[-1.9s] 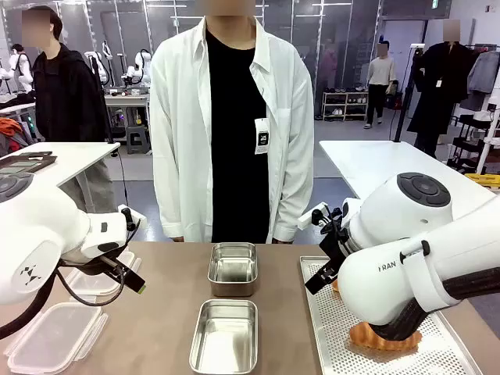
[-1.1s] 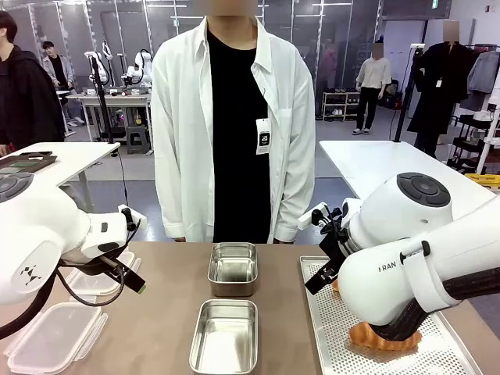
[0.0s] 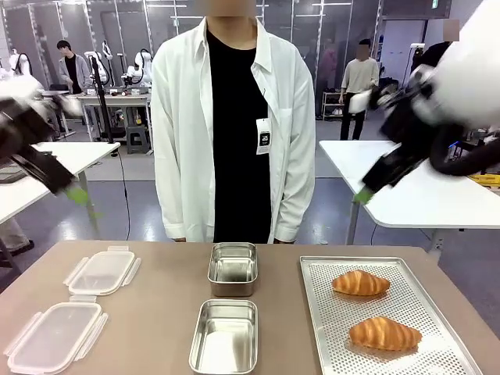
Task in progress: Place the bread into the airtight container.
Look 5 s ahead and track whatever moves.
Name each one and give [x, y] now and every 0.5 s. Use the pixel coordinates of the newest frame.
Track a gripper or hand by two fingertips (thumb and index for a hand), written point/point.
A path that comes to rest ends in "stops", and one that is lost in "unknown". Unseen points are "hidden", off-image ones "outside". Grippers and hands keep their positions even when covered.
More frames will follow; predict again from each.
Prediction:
robot's left gripper: [82, 202]/[63, 193] outside outside outside stops
robot's right gripper: [392, 184]/[365, 198] outside outside outside [454, 185]/[498, 229] [398, 247]/[424, 287] [394, 274]/[411, 309] [390, 292]/[404, 326] [386, 306]/[399, 339] [383, 318]/[393, 351] [381, 331]/[386, 350]

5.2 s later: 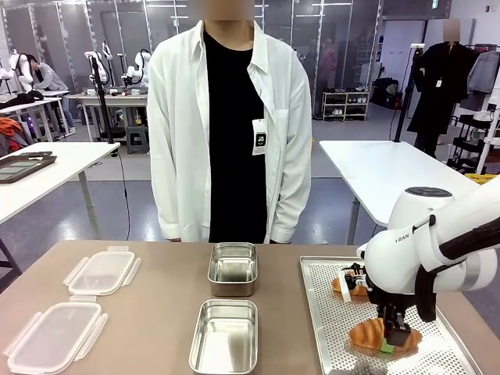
large golden croissant: [385, 335] [386, 310] [334, 302] [269, 299] [227, 309] [227, 310] [234, 303] [238, 310] [233, 325] [232, 334] [230, 344]
robot's right gripper: [382, 333]/[385, 346] [382, 312]/[384, 321] [355, 275]/[355, 284] [273, 300]/[271, 309] [233, 311]/[229, 320] [232, 311]/[228, 320] [236, 298]/[227, 304] [244, 310]/[234, 310] [238, 327]/[222, 327] [242, 325]/[206, 324] [246, 324]/[205, 322]

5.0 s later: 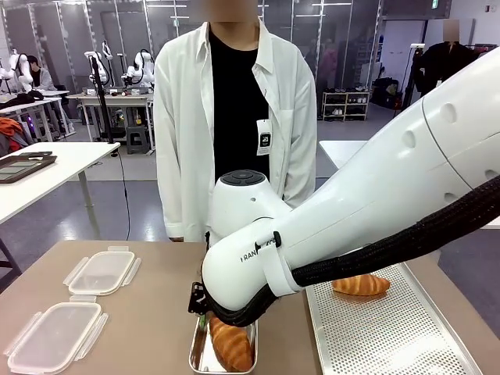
clear plastic lid: [56, 337] [56, 337] [56, 337] [56, 337] [56, 337] [56, 337] [58, 336] [87, 334] [201, 331] [222, 333] [222, 334]
hand on the left: [185, 249]/[181, 260] [187, 249]/[183, 260] [189, 247]/[185, 258] [193, 244]/[188, 254] [184, 242]/[179, 249] [138, 263]/[127, 270] [108, 320]/[83, 325] [124, 306]/[104, 315] [184, 314]/[168, 325] [195, 319]/[179, 334] [206, 337]/[193, 349]
hand on the right: outside outside outside outside outside [220, 232]/[213, 246] [168, 268]/[163, 285] [193, 281]/[192, 302] [243, 320]/[259, 347] [250, 329]/[270, 357] [237, 325]/[251, 346]
robot's right gripper: [246, 324]/[205, 322] [246, 324]/[205, 322] [246, 324]/[205, 322] [247, 315]/[206, 316] [298, 265]/[251, 271] [427, 181]/[388, 189] outside outside outside stops

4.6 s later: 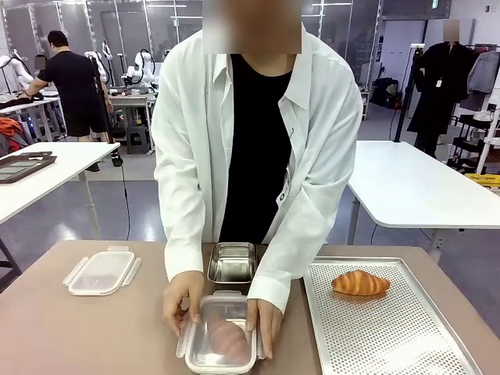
hand on the left: [195, 320]/[179, 335] [209, 341]/[196, 353] [222, 362]/[213, 371] [212, 304]/[208, 311] [196, 227]/[197, 233] [198, 235]/[196, 242] [202, 241]/[196, 249] [211, 241]/[206, 250] [216, 241]/[211, 250] [204, 242]/[198, 251] [189, 242]/[184, 252]
hand on the right: [249, 330]/[269, 357] [234, 323]/[246, 343] [218, 317]/[223, 329] [253, 270]/[259, 279] [302, 214]/[310, 220] [291, 234]/[297, 242] [282, 250]/[286, 260] outside outside outside outside
robot's right gripper: outside outside outside outside outside [464, 188]/[465, 211] [407, 220]/[413, 245] [388, 233]/[399, 260] [392, 231]/[403, 258] [376, 251]/[391, 277] [362, 255]/[373, 280]

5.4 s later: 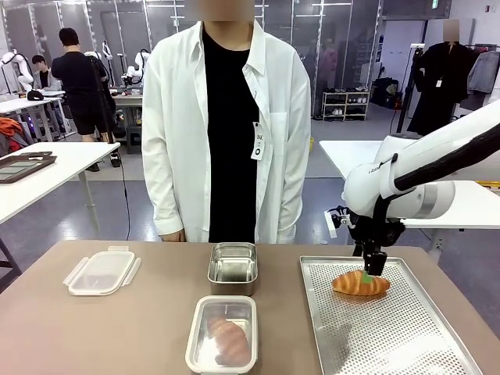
golden croissant: [361, 284] [361, 284] [361, 284] [359, 281] [351, 266] [339, 244] [294, 245] [258, 249] [251, 246] [247, 246] [244, 249]
robot's right gripper: [358, 258]/[365, 281] [358, 264]/[364, 286] [358, 272]/[363, 292] [358, 282]/[360, 292] [358, 269]/[359, 275] [340, 253]/[338, 258] [296, 254]/[293, 258] [261, 257]/[256, 262] [251, 252]/[244, 254] [249, 253]/[242, 254] [240, 253]/[232, 253]

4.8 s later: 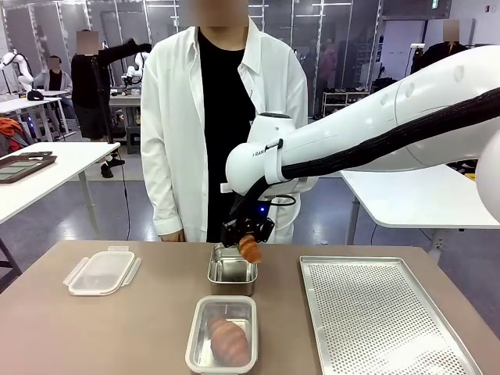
golden croissant: [246, 246] [240, 253] [234, 259] [231, 266] [232, 270] stops
clear plastic lid: [102, 273] [102, 273] [102, 273] [102, 273] [102, 273] [102, 273] [102, 273] [102, 273] [102, 273] [115, 263] [209, 213]
hand on the left: [184, 242]/[180, 252] [185, 242]/[181, 252] [186, 242]/[181, 251] [187, 241]/[182, 250] [186, 241]/[181, 250] [184, 241]/[179, 250] [182, 241]/[177, 251] [181, 241]/[176, 251] [152, 248]/[138, 255] [152, 240]/[137, 246] [182, 190]/[177, 205]
hand on the right: outside outside outside outside outside outside outside outside [208, 225]/[205, 235] [216, 221]/[213, 231] [237, 205]/[234, 228]
robot's right gripper: [246, 254]/[239, 255] [233, 256]/[226, 255] [246, 262]/[221, 259] [247, 259]/[219, 255] [249, 259]/[218, 255] [249, 259]/[218, 255] [249, 259]/[218, 255] [255, 247]/[223, 244] [310, 212]/[277, 209] [419, 167]/[388, 165] outside/[474, 139]

